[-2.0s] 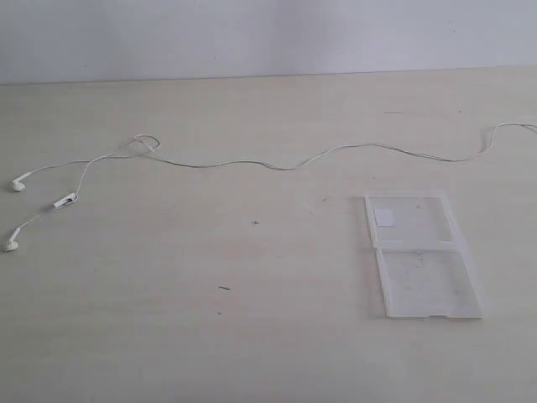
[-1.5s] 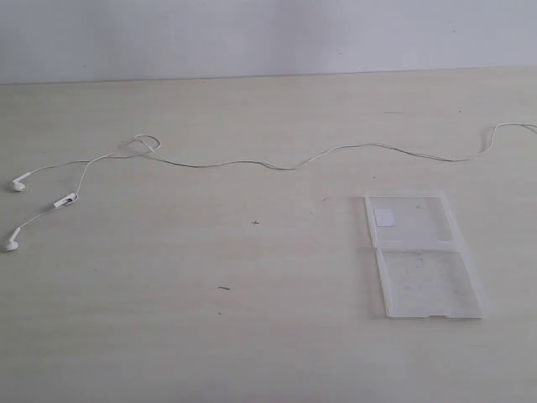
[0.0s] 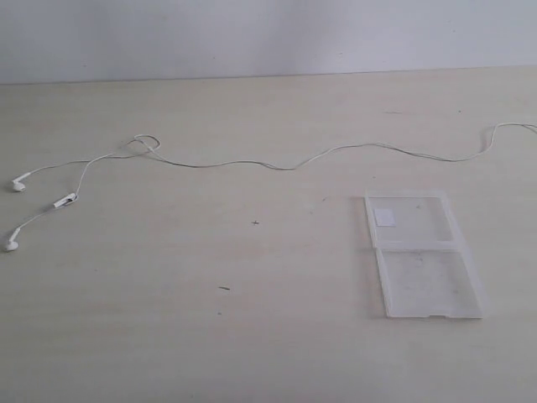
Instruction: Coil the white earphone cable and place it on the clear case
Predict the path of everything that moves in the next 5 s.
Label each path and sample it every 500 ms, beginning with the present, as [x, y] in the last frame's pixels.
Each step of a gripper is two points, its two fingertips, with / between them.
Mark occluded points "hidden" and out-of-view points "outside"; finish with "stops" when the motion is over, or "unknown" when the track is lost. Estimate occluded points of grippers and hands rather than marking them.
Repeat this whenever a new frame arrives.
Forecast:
robot's left gripper: outside [113, 28]/[113, 28] [235, 88]/[235, 88] [262, 128]/[263, 134] [277, 146]/[277, 171] [272, 158]/[271, 182] [268, 157]/[266, 177] [270, 156]/[268, 176] [267, 168]/[266, 174] [268, 169]/[267, 170] [266, 163]/[266, 163]

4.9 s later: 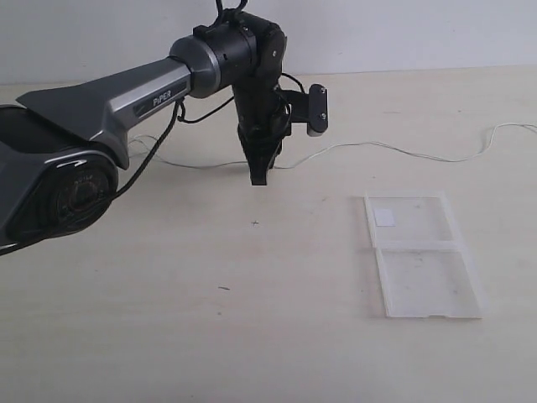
robot's left gripper: [266, 166]/[266, 166] [267, 156]/[267, 156] [268, 147]/[268, 173] [267, 152]/[265, 181] [270, 161]/[268, 177] [268, 171]/[268, 172] [269, 166]/[269, 167] [263, 134]/[263, 134] [219, 131]/[220, 131] [61, 163]/[62, 163] outside

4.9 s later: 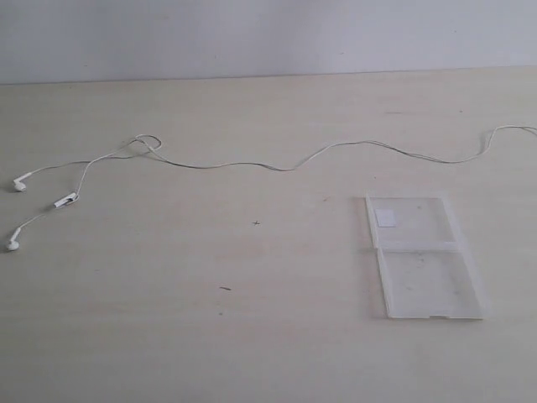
robot's right gripper: outside outside [373, 17]/[378, 7] [468, 98]/[465, 70] [318, 96]/[317, 73] [312, 149]/[308, 130] [299, 166]/[292, 148] [303, 167]/[293, 149] [304, 173]/[294, 156] [310, 173]/[301, 160] [311, 174]/[302, 161]

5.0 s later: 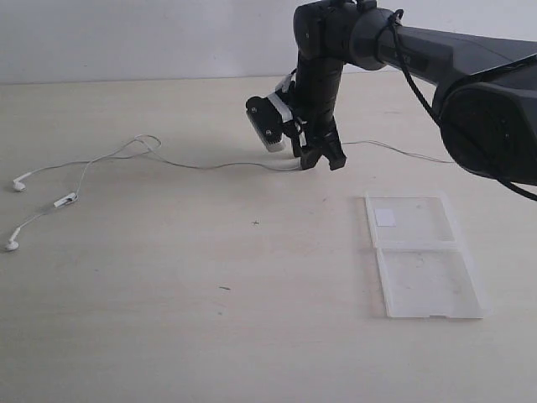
white earphone cable: [245, 163] [245, 160] [245, 154] [246, 137] [252, 121] [273, 115] [276, 108] [309, 118] [325, 126] [305, 127] [278, 130]
robot's right gripper: [311, 174]/[302, 161] [308, 172]/[307, 170] [311, 162]/[311, 162] [307, 65]/[307, 64] outside outside outside outside outside outside outside

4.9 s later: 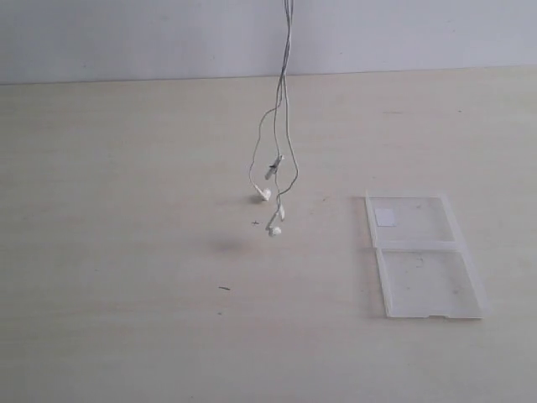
white earphone cable: [278, 130] [281, 130] [284, 130] [287, 130] [284, 131] [273, 134] [267, 138] [260, 142] [252, 145] [254, 135] [267, 120]
robot's left gripper: outside [238, 62]/[268, 101] [280, 25]/[315, 61] [306, 44]/[332, 72] [311, 50]/[327, 66] [307, 62]/[316, 72] [312, 77]/[313, 78] [311, 72]/[311, 72] [303, 75]/[304, 75] [300, 72]/[301, 73] [289, 57]/[290, 57]

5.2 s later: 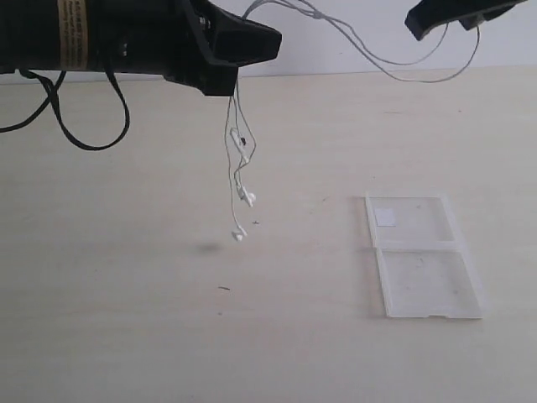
white earphone cable: [273, 113] [268, 122] [268, 109] [219, 126] [216, 109] [213, 113] [209, 113] [211, 113] [217, 113] stops
robot's left gripper: [282, 44]/[283, 44] [272, 20]/[272, 20] [260, 8]/[261, 8] [249, 9]/[249, 9] outside outside outside outside outside stops
robot's right gripper: [465, 21]/[466, 20] [441, 76]/[442, 76] [405, 113]/[434, 94] [361, 60]/[401, 37] [313, 84]/[353, 56] [237, 86]/[287, 54] [240, 92]/[290, 52] [240, 108]/[288, 62] [211, 92]/[261, 56] [171, 101]/[216, 68] [170, 106]/[204, 84]

